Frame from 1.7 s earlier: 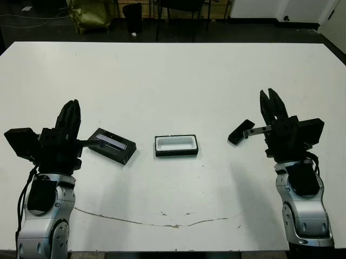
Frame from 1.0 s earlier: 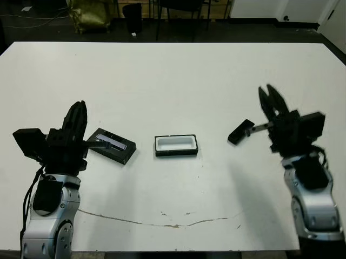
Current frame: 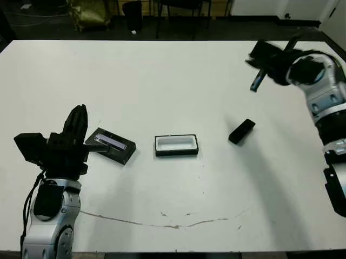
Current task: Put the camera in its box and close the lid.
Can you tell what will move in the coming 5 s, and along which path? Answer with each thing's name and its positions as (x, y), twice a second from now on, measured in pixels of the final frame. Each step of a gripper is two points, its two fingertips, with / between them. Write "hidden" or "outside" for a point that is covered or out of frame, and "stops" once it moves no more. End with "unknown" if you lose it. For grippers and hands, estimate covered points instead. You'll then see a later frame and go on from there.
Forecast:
small black camera: (242, 132) (242, 132) (242, 132) (242, 132) (242, 132) (242, 132) (242, 133) (244, 135) (245, 139) (246, 143) (247, 147)
right gripper: (245, 61)/(249, 55) (242, 80)/(245, 74) (240, 99)/(242, 93) (237, 109)/(238, 103) (238, 114)/(239, 108) (242, 117)/(243, 112) (246, 121)/(247, 115) (248, 124)/(249, 119) (252, 131)/(253, 126) (256, 139)/(257, 134) (261, 146)/(261, 142)

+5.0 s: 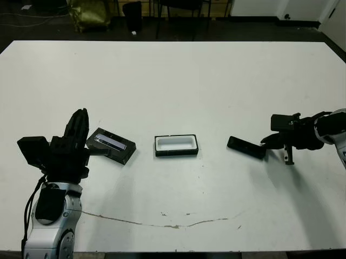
small black camera: (247, 147) (245, 150) (243, 153) stops
right gripper: (261, 146)/(261, 142) (260, 153)/(259, 149) (262, 154)/(262, 149) (284, 110)/(288, 104) (273, 114)/(279, 107) (255, 134)/(267, 119) (242, 156)/(264, 128) (238, 165)/(262, 136) (235, 171)/(258, 144) (236, 169)/(255, 148) (238, 167)/(253, 151)

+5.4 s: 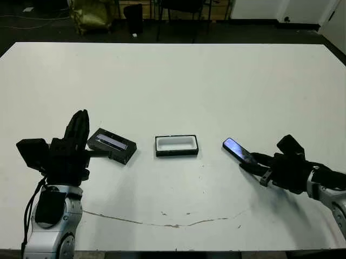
small black camera: (240, 153) (244, 142) (223, 86) (190, 113) (182, 133) (179, 136) (178, 137) (177, 139) (180, 140) (176, 141) (176, 142)
right gripper: (240, 165)/(251, 153) (247, 154)/(256, 142) (228, 102)/(237, 85) (198, 123)/(200, 107) (193, 141)/(190, 126) (190, 144)/(186, 129) (188, 144)/(185, 129) (188, 146)/(184, 131) (190, 147)/(187, 132) (187, 148)/(183, 133) (186, 151)/(179, 131)

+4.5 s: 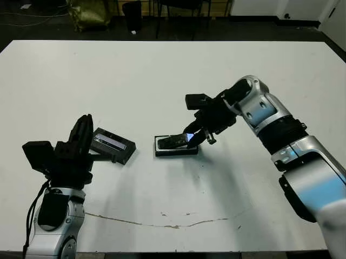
left gripper: (85, 115)/(90, 114) (85, 115)/(90, 114) (84, 116)/(89, 115) (84, 116)/(89, 115) (79, 113)/(85, 113) (87, 111)/(90, 105) (104, 109)/(104, 94) (103, 141)/(110, 113) (97, 155)/(110, 122) (89, 153)/(104, 122) (84, 155)/(101, 126)
right gripper: (187, 148)/(183, 133) (186, 151)/(179, 131) (184, 154)/(174, 129) (184, 156)/(172, 120) (201, 117)/(214, 85) (225, 102)/(245, 82) (243, 111)/(251, 105) (247, 117)/(252, 115) (245, 122)/(250, 120) (243, 125)/(249, 123) (243, 125)/(248, 123)

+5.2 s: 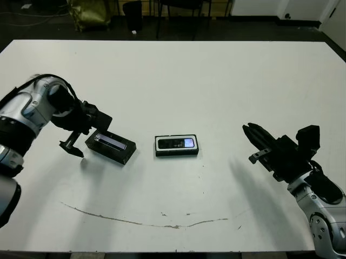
black box lid: (111, 146) (111, 146) (111, 146) (111, 146) (117, 146) (123, 146) (127, 149) (130, 153) stops
left gripper: (83, 157)/(101, 129) (88, 153)/(104, 126) (92, 150)/(107, 124) (91, 152)/(108, 126) (96, 146)/(107, 130) (101, 140)/(106, 134) (102, 144)/(104, 141) (101, 153)/(103, 149) (104, 173)/(106, 169) (106, 120)/(110, 110) (108, 135)/(119, 116)
right gripper: (243, 125)/(248, 123) (243, 128)/(248, 126) (243, 130)/(248, 128) (244, 133)/(250, 131) (243, 135)/(249, 132) (242, 136)/(248, 134) (240, 138)/(245, 135) (238, 138)/(243, 136) (238, 138)/(243, 135) (238, 138)/(243, 137) (237, 140)/(241, 139)

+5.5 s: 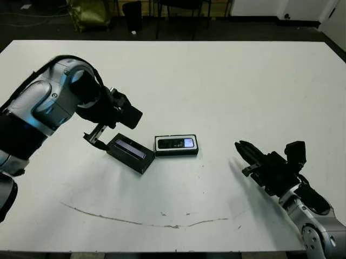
black box lid: (130, 153) (130, 153) (130, 153) (130, 153) (130, 153) (130, 153) (129, 152) (129, 152) (118, 138) (112, 118) (128, 95)
left gripper: (109, 150)/(129, 122) (104, 149)/(125, 124) (103, 153)/(125, 128) (107, 155)/(128, 131) (110, 157)/(130, 133) (109, 157)/(127, 134) (109, 157)/(124, 135) (109, 157)/(121, 137) (98, 144)/(107, 125) (92, 129)/(98, 107) (113, 114)/(110, 90)
right gripper: (235, 142)/(240, 141) (234, 146)/(239, 144) (235, 147)/(240, 145) (235, 147)/(240, 145) (236, 147)/(241, 145) (236, 149)/(241, 147) (235, 150)/(240, 148) (233, 151)/(238, 150) (231, 151)/(236, 149) (229, 150)/(234, 148) (230, 147)/(235, 146)

